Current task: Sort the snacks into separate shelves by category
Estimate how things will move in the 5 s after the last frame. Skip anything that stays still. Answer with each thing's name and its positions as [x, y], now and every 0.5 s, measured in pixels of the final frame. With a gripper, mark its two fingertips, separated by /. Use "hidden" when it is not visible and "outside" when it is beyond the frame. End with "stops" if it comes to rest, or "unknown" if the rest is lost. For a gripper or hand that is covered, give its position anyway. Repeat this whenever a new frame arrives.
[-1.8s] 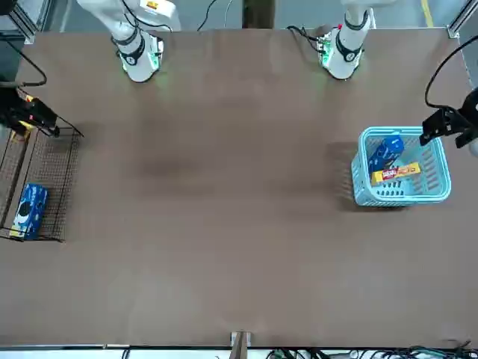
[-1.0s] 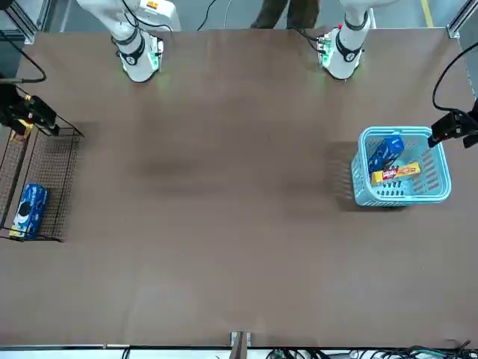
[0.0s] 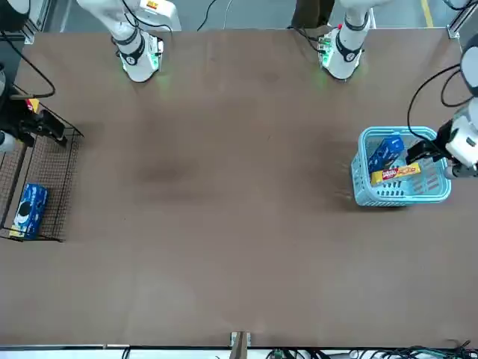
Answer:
blue cookie box: [386, 154] [386, 154] [386, 154] [386, 154] [387, 153] [392, 150] [396, 147] [404, 137] [378, 130] [304, 136] [248, 144]
right gripper: [408, 162]/[433, 160] [397, 150]/[418, 151] [390, 143]/[407, 146] [390, 142]/[405, 146] [390, 142]/[403, 146] [393, 139]/[407, 144] [397, 136]/[410, 142] [405, 125]/[419, 131] [378, 115]/[394, 121] [299, 124]/[317, 129] [241, 139]/[258, 141]

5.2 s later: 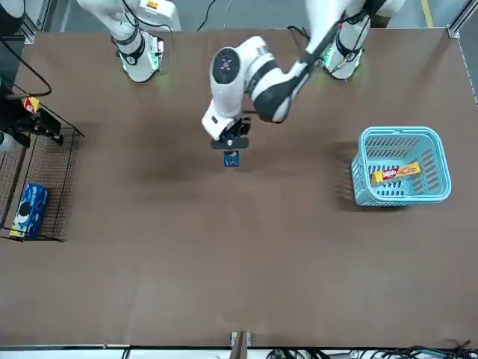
blue cookie box: [232, 147] [217, 153] stops
left gripper: [61, 144]/[28, 146] [71, 143]/[38, 147] [76, 144]/[43, 149] [80, 145]/[47, 151] [83, 147]/[51, 153] [115, 153]/[84, 155] [174, 152]/[145, 153] [212, 147]/[188, 149] [223, 146]/[202, 148] [225, 145]/[203, 148] [227, 140]/[204, 143]
right gripper: [226, 141]/[241, 142] [210, 146]/[225, 146] [207, 145]/[226, 145] [221, 147]/[244, 147] [236, 148]/[263, 150] [299, 174]/[317, 159] [370, 176]/[381, 153] [405, 175]/[406, 145] [408, 175]/[404, 146] [402, 184]/[395, 157] [393, 189]/[388, 163]

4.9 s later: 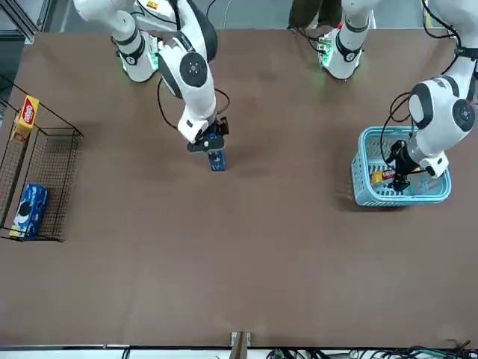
yellow wafer box: [396, 174] [396, 175] [397, 179] [398, 177] [408, 165] [416, 154] [420, 151] [419, 150] [413, 152] [407, 157] [404, 160]
right gripper: [394, 188]/[388, 162] [390, 191]/[386, 168] [389, 187]/[387, 170] [391, 185]/[389, 169] [403, 172]/[402, 156] [413, 163]/[412, 146] [416, 160]/[415, 143] [414, 159]/[413, 141] [409, 161]/[408, 144] [401, 167]/[400, 149] [398, 170]/[396, 152]

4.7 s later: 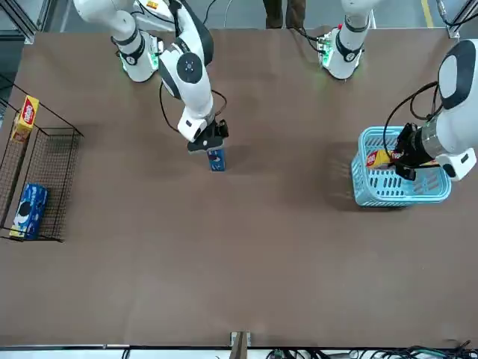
blue cookie box: [215, 151] [215, 151] [215, 152] [214, 152] hidden hidden [103, 155] [86, 160] [78, 160] [71, 161] [64, 165]
yellow wafer box: [404, 159] [403, 161] [403, 162] [402, 164] [388, 165] [351, 170] [302, 177] [268, 170] [231, 156] [217, 164] [214, 170]
left gripper: [227, 142]/[205, 145] [225, 143]/[206, 146] [224, 144]/[206, 146] [222, 144]/[207, 147] [188, 144]/[175, 149] [146, 146]/[135, 156] [107, 151]/[97, 165] [90, 155]/[84, 171] [83, 154]/[77, 171] [77, 155]/[71, 172] [70, 159]/[64, 176]
right gripper: [398, 169]/[397, 151] [398, 171]/[396, 153] [397, 172]/[396, 154] [397, 174]/[395, 156] [384, 175]/[383, 156] [346, 181]/[345, 162] [297, 188]/[297, 169] [258, 178]/[258, 160] [216, 159]/[220, 144] [203, 164]/[207, 150] [203, 172]/[206, 158]

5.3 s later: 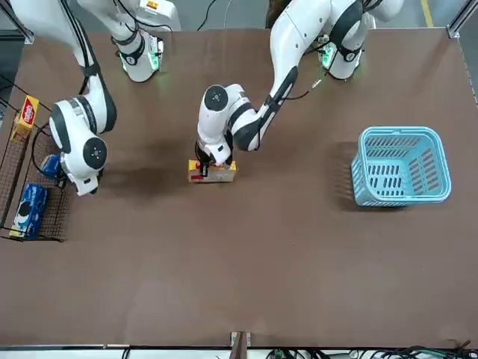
blue cookie box: [61, 168] [63, 168] [63, 168] [59, 170] [55, 172] [46, 174] stops
left gripper: [66, 161]/[61, 178] [67, 161]/[61, 178] [67, 161]/[61, 179] [63, 163]/[58, 180] [60, 165]/[55, 182] [58, 162]/[54, 186] [55, 163]/[54, 188] [67, 159]/[56, 183] [83, 166]/[67, 183] [98, 173]/[78, 183] [114, 179]/[90, 182]
right gripper: [204, 174]/[205, 159] [202, 171]/[203, 157] [201, 170]/[202, 155] [201, 171]/[202, 156] [202, 172]/[202, 157] [203, 177]/[202, 154] [202, 175]/[202, 151] [247, 189]/[247, 162] [308, 178]/[312, 157] [370, 166]/[376, 152] [431, 154]/[441, 147]

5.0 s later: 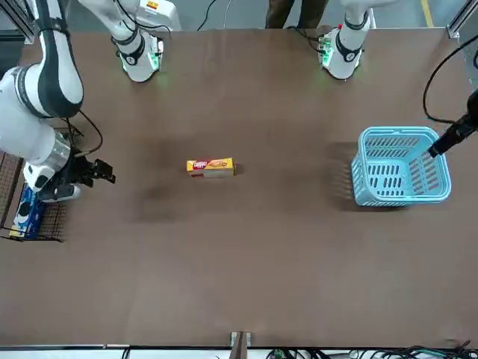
left gripper: [114, 179]/[90, 182] [115, 177]/[108, 185] [128, 179]/[125, 185] [143, 166]/[143, 187] [153, 163]/[153, 192] [162, 164]/[161, 193] [162, 165]/[159, 193] [163, 166]/[160, 194] [167, 167]/[165, 194] [172, 167]/[169, 194] [175, 168]/[172, 194]
right gripper: [431, 154]/[441, 147] [420, 135]/[448, 132] [416, 127]/[452, 126] [405, 127]/[442, 127] [401, 126]/[437, 128] [400, 126]/[437, 128] [399, 130]/[435, 132] [397, 133]/[433, 134] stops

